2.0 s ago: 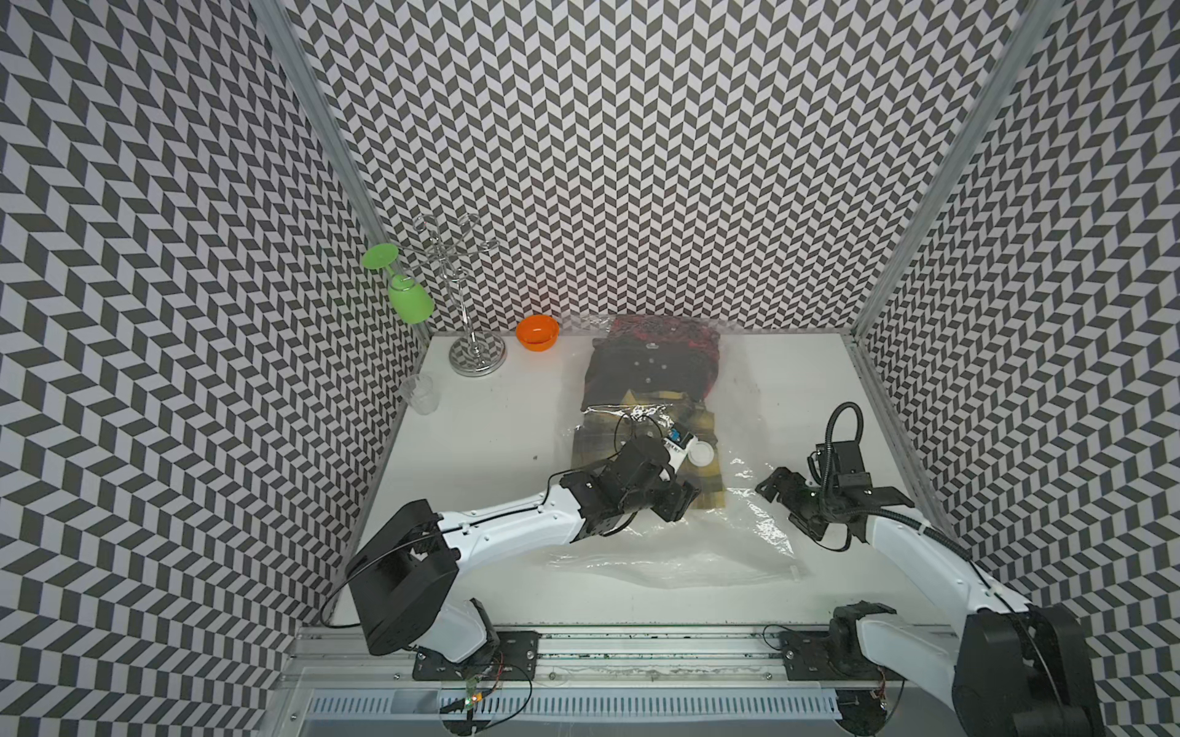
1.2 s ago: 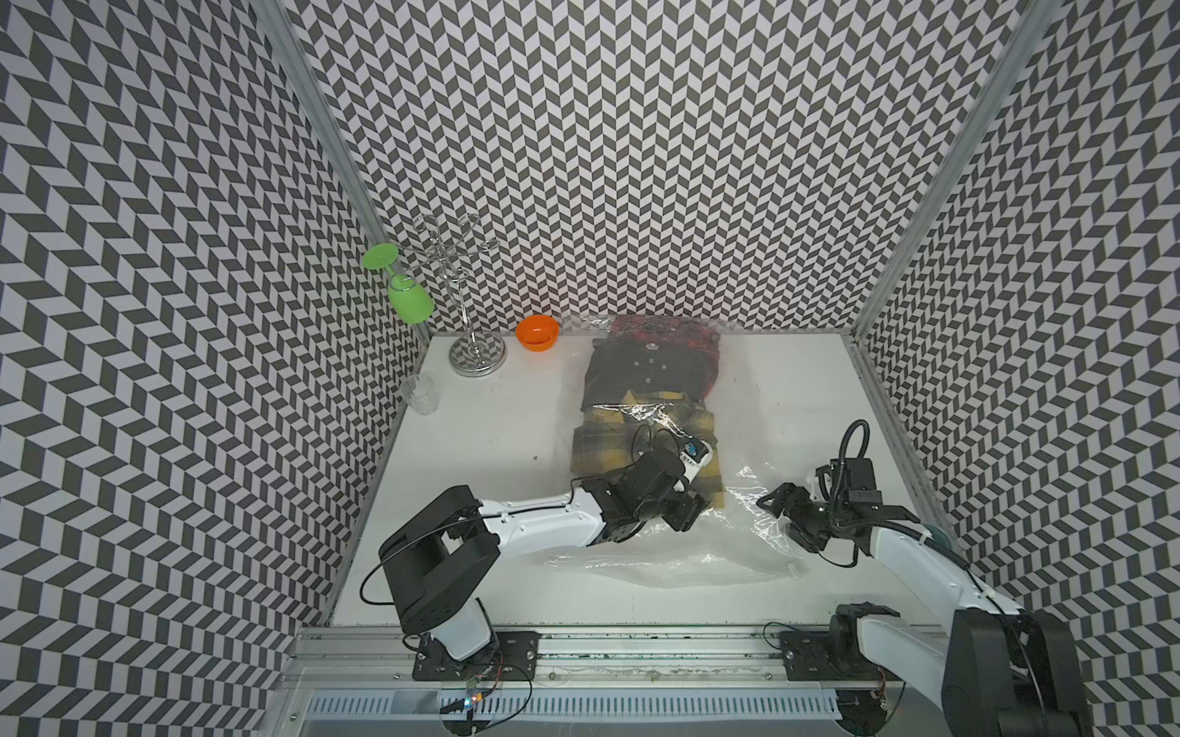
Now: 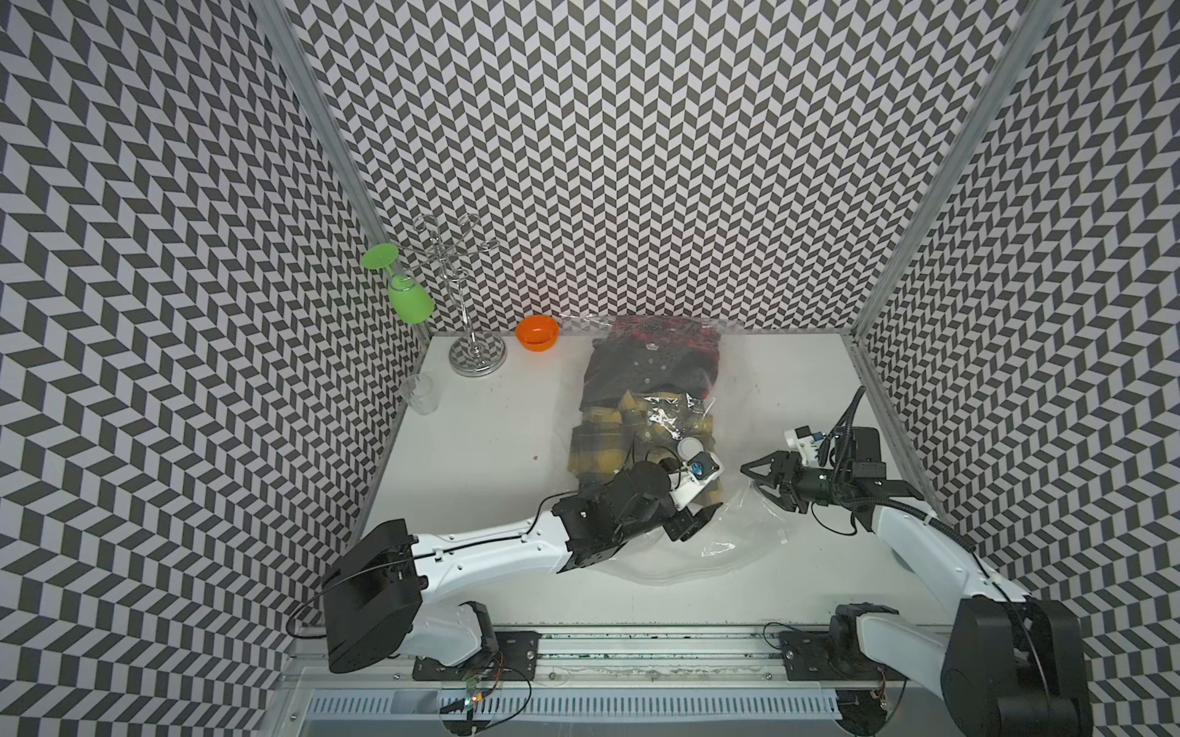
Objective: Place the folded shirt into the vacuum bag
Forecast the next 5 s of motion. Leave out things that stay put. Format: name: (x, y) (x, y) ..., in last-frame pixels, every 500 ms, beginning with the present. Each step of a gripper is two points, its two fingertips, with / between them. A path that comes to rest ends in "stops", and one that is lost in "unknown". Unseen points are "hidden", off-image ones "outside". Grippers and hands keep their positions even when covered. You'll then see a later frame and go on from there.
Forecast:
robot's left gripper: (697, 471)/(720, 505) (719, 485)/(740, 531) (722, 501)/(739, 547) (709, 480)/(734, 511) (687, 484)/(713, 507) (685, 489)/(711, 512) (700, 482)/(721, 519) (727, 491)/(742, 536) (719, 485)/(740, 532) (701, 501)/(727, 553) (695, 498)/(715, 533)
robot's right gripper: (741, 469)/(750, 484) (743, 454)/(749, 469) (743, 461)/(754, 480) (765, 502)/(795, 532) (754, 520)/(778, 545) (752, 514)/(765, 528) (754, 501)/(755, 501) (754, 454)/(754, 455) (753, 446)/(753, 447) (753, 440)/(753, 441) (753, 434)/(753, 436)

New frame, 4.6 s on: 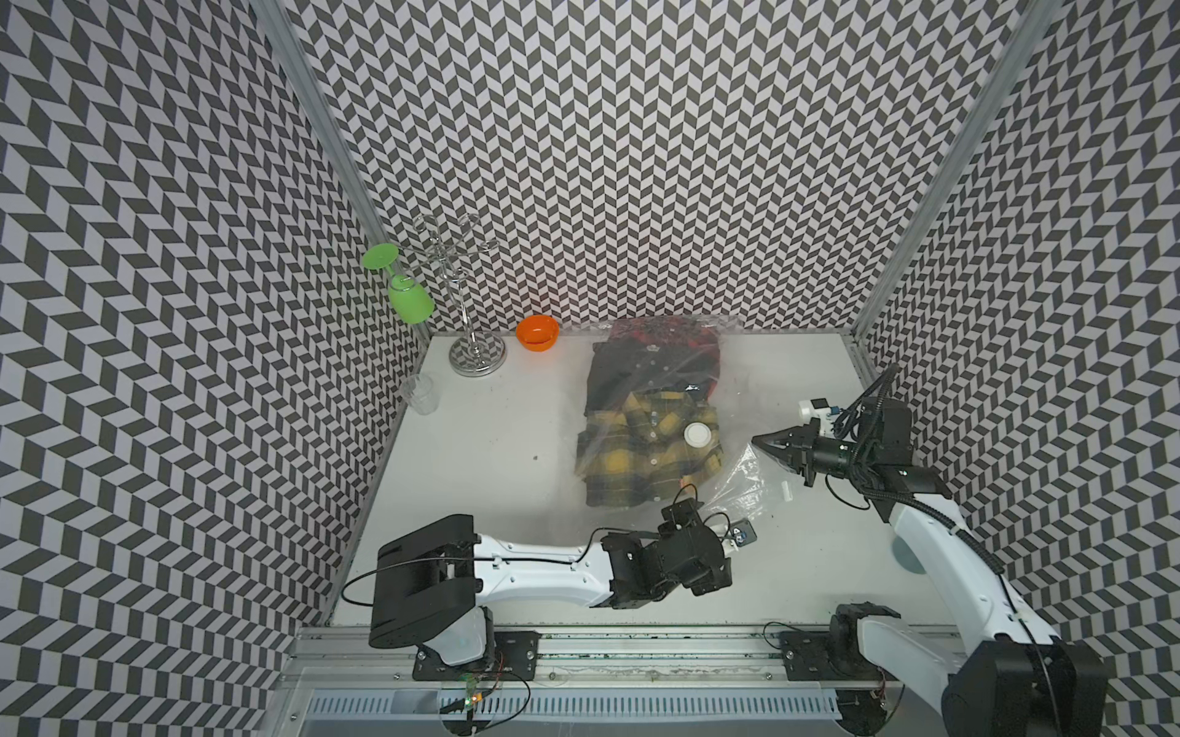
clear vacuum bag with folded shirts: (660, 444) (657, 437) (653, 430) (647, 424) (646, 422) stops
robot's left gripper: (702, 506)/(726, 558) (695, 499)/(713, 528) (684, 470)/(684, 471) (663, 446)/(664, 446) (660, 440)/(660, 440) (642, 423)/(642, 424) (640, 424)/(640, 424) (637, 425)/(638, 425) stops
robot's right gripper: (753, 439)/(753, 440) (753, 434)/(753, 435) (753, 406)/(754, 422) (759, 381)/(766, 402) (752, 380)/(770, 396) (733, 388)/(762, 381) (721, 400)/(742, 387) (708, 411)/(724, 393) (701, 403)/(717, 383) (699, 412)/(708, 398) (697, 412)/(705, 400)

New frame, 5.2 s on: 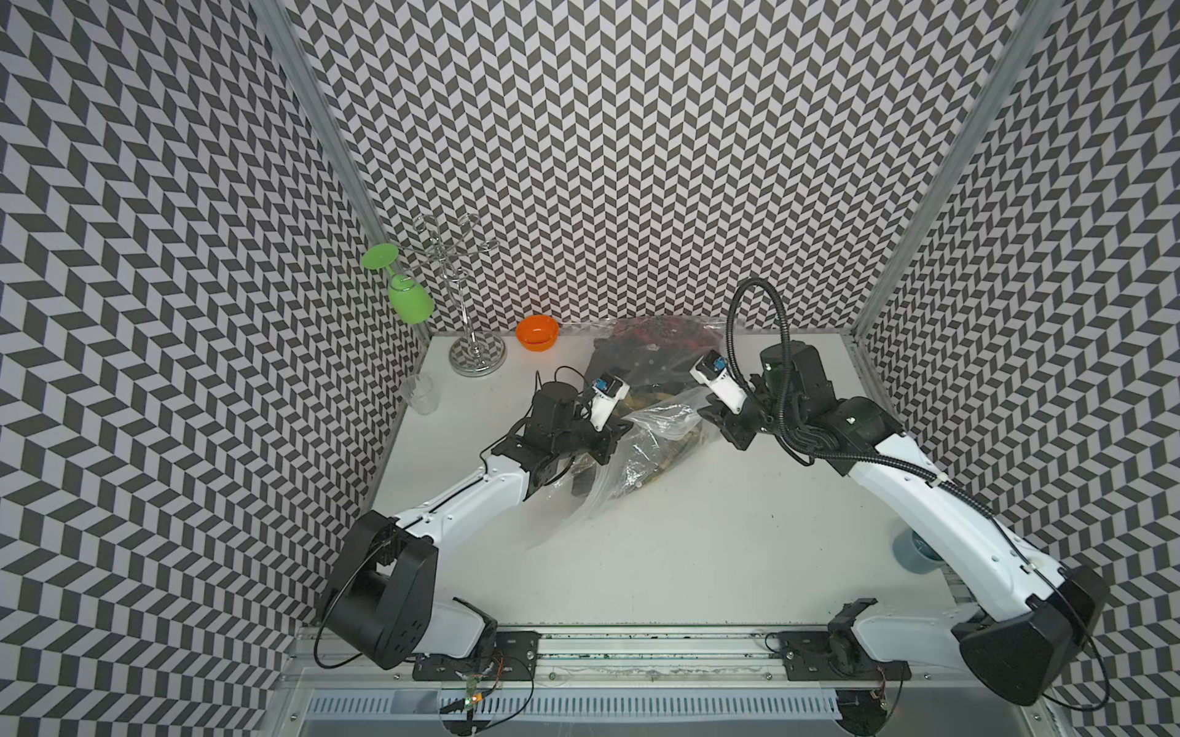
robot's left gripper: (630, 424)/(631, 424) (632, 422)/(632, 422) (631, 409)/(631, 409) (628, 413)/(628, 413) (627, 409)/(627, 409) (630, 402)/(630, 402) (630, 403)/(630, 404) (620, 399)/(626, 404) (650, 382)/(670, 407) (710, 406)/(721, 432) (723, 422)/(726, 437)
robot's right gripper: (698, 413)/(706, 401) (699, 421)/(712, 401) (700, 418)/(708, 406) (705, 415)/(713, 401) (697, 419)/(708, 394) (706, 437)/(712, 414) (707, 418)/(709, 414) (712, 401)/(713, 399) (722, 410)/(723, 408) (727, 423)/(727, 421) (726, 424)/(727, 423)

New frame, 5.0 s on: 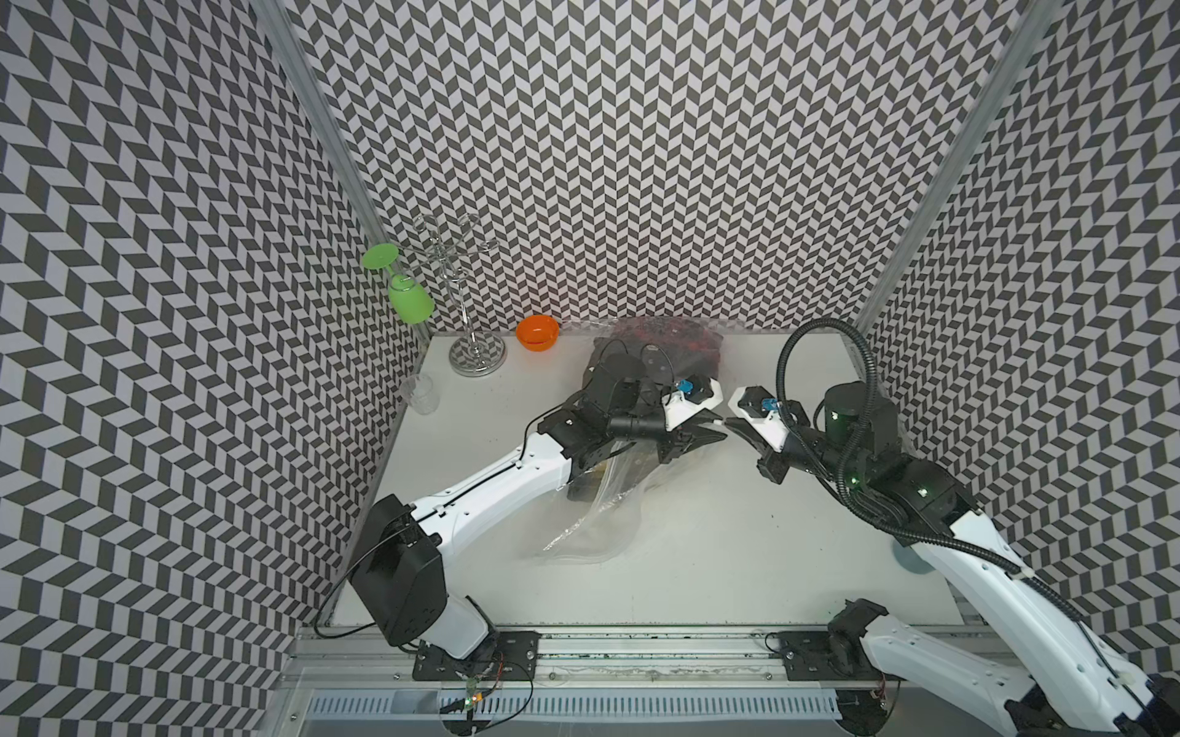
robot's left gripper: (723, 422)/(726, 437) (724, 425)/(726, 435) (715, 429)/(716, 430) (713, 431)/(713, 432) (712, 434)/(712, 434) (711, 431)/(712, 439) (715, 426)/(718, 447) (715, 428)/(715, 432) (713, 432)/(714, 436) stops
robot's right gripper: (726, 424)/(727, 423) (727, 426)/(728, 425) (723, 433)/(728, 423) (718, 436)/(724, 425) (715, 436)/(719, 428) (716, 434)/(717, 432) (715, 436)/(715, 434) (715, 436)/(716, 434) (720, 441)/(721, 439) (725, 438)/(725, 437) (716, 451)/(732, 424)

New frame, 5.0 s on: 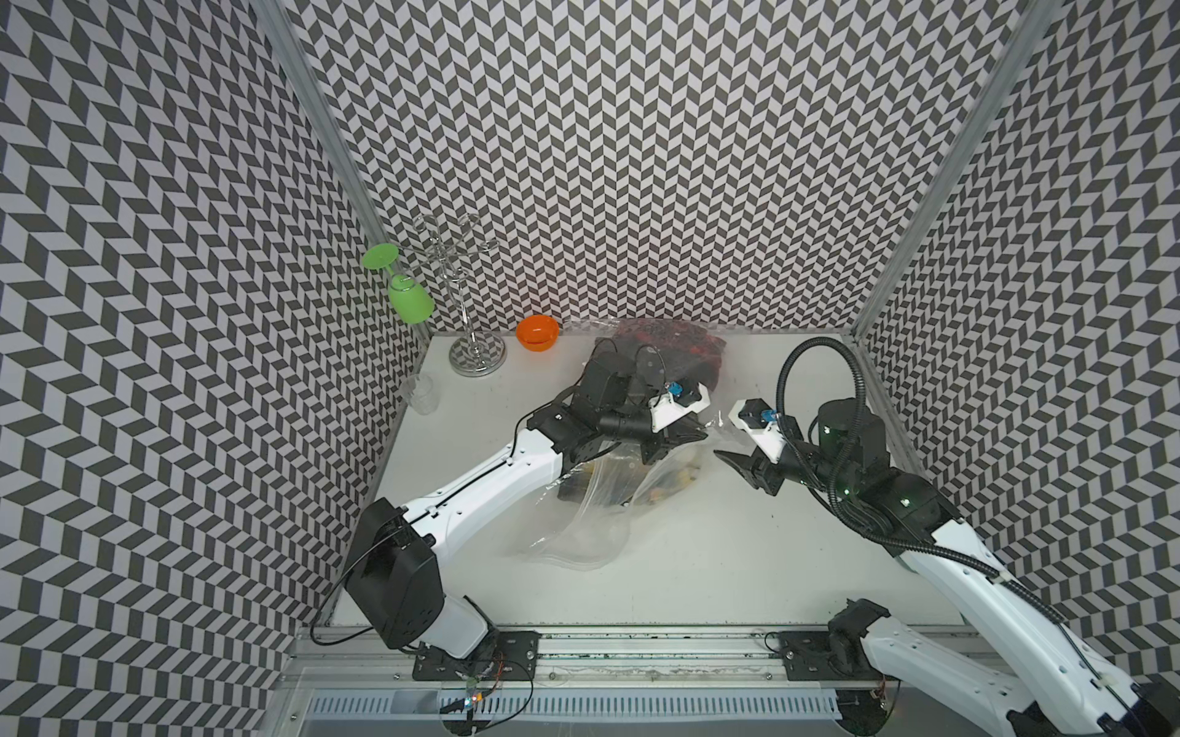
robot's left gripper: (705, 432)/(706, 436) (707, 439)/(707, 443) (707, 439)/(708, 443) (708, 431)/(709, 435) (706, 443)/(707, 448) (684, 436)/(691, 458) (686, 446)/(687, 446) (686, 446)/(686, 447) (684, 436)/(689, 454) (715, 425)/(720, 449) (717, 443)/(717, 448)
robot's right gripper: (716, 451)/(732, 424) (705, 448)/(715, 425) (705, 448)/(711, 433) stops

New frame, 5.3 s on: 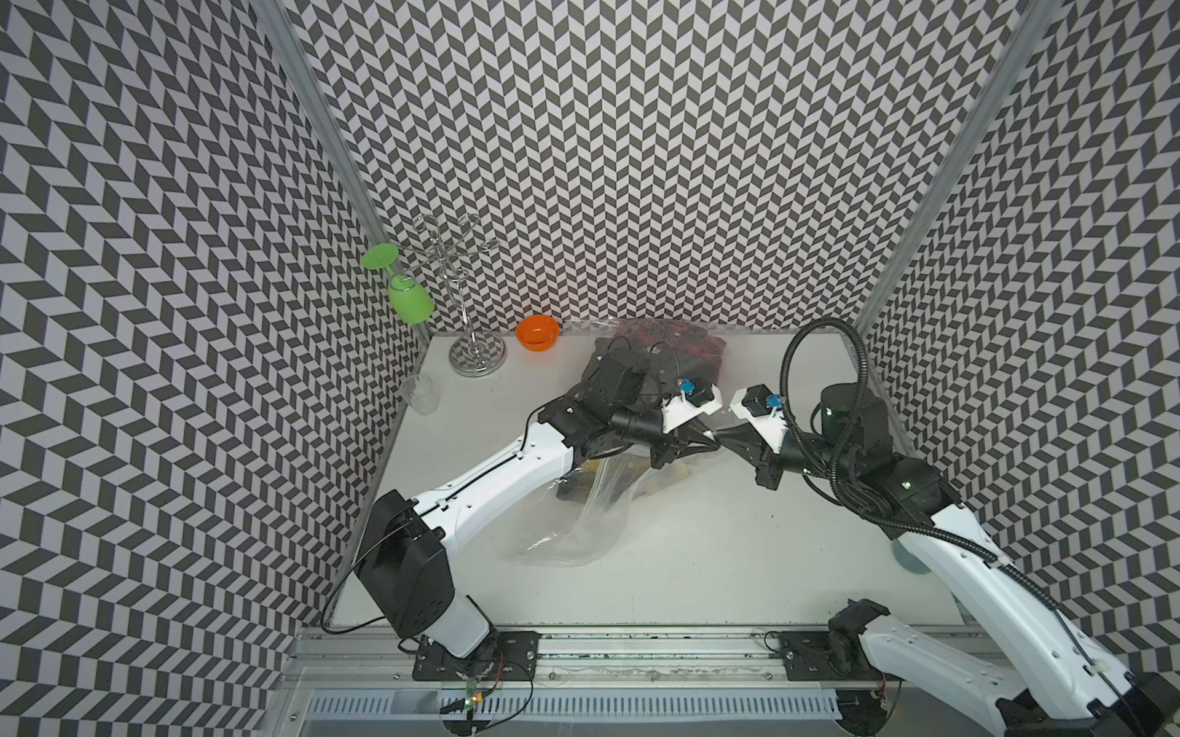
clear vacuum bag with folded shirts: (629, 439) (629, 439) (629, 439) (630, 439) (632, 437) (632, 439) (635, 436) (640, 433) (641, 424) stops
robot's left gripper: (718, 440)/(719, 446) (707, 441)/(708, 445) (710, 438)/(711, 441) (701, 413)/(712, 433) (718, 427)/(719, 429) (715, 431)/(716, 434) (701, 442)/(703, 445) (690, 436)/(691, 439) (688, 408)/(689, 411) stops
robot's right gripper: (714, 439)/(715, 437) (714, 436)/(715, 434) (720, 433)/(721, 432) (719, 426)/(720, 425) (721, 424)/(722, 423) (732, 427)/(733, 425) (733, 431)/(734, 430) (745, 420)/(746, 419) (742, 416)/(759, 396) (725, 391)/(754, 360) (714, 402)/(732, 370)

